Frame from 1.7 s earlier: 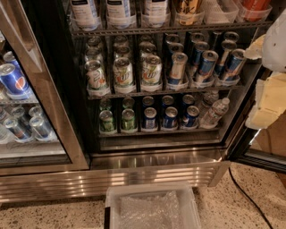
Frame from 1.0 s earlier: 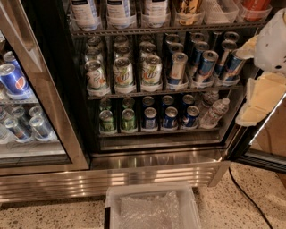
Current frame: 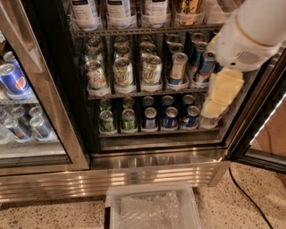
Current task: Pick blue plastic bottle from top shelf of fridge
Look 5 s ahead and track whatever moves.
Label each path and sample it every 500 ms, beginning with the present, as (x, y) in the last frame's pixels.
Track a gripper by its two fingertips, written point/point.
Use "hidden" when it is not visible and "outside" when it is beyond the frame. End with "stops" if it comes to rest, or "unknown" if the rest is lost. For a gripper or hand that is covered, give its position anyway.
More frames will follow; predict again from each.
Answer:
robot gripper with yellow fingers: (202, 114)/(207, 47) (188, 114)/(194, 46) (174, 114)/(182, 44) (157, 114)/(169, 45) (135, 114)/(154, 48) (121, 110)/(152, 44) (112, 98)/(151, 28) (109, 92)/(150, 19) (103, 68)/(145, 5) (100, 51)/(143, 0) (93, 53)/(135, 0)

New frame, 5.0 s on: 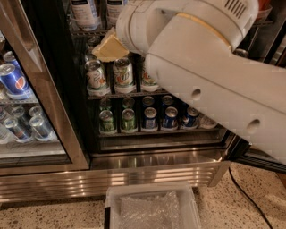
robot gripper with yellow fingers: (93, 53)/(135, 0) (87, 38)/(131, 0) (79, 32)/(127, 0) (74, 30)/(124, 0) (72, 26)/(123, 0) (79, 25)/(126, 0) (86, 24)/(129, 0) (90, 20)/(130, 0) (87, 10)/(127, 0) (85, 2)/(124, 0) (82, 0)/(122, 0)

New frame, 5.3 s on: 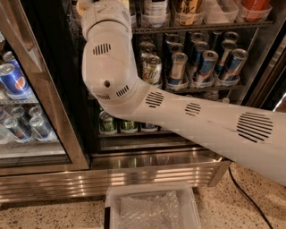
robot gripper with yellow fingers: (82, 0)/(123, 0) (85, 0)/(125, 0) (88, 0)/(127, 0) (91, 0)/(130, 0) (92, 0)/(132, 0) (94, 0)/(131, 0) (99, 0)/(128, 0) stops

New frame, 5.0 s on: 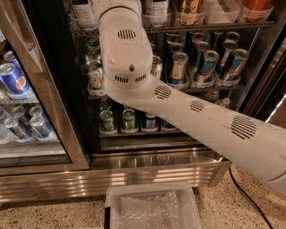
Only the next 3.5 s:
blue and white plastic tea bottle: hidden (120, 4) (118, 4) (117, 6) (113, 9) (106, 13) (101, 18) (104, 23)
robot gripper with yellow fingers: (100, 0)/(128, 0) (102, 0)/(130, 0) (101, 0)/(130, 0) (99, 0)/(129, 0) (94, 0)/(126, 0) (86, 0)/(122, 0) (80, 0)/(118, 0) (83, 3)/(123, 0)

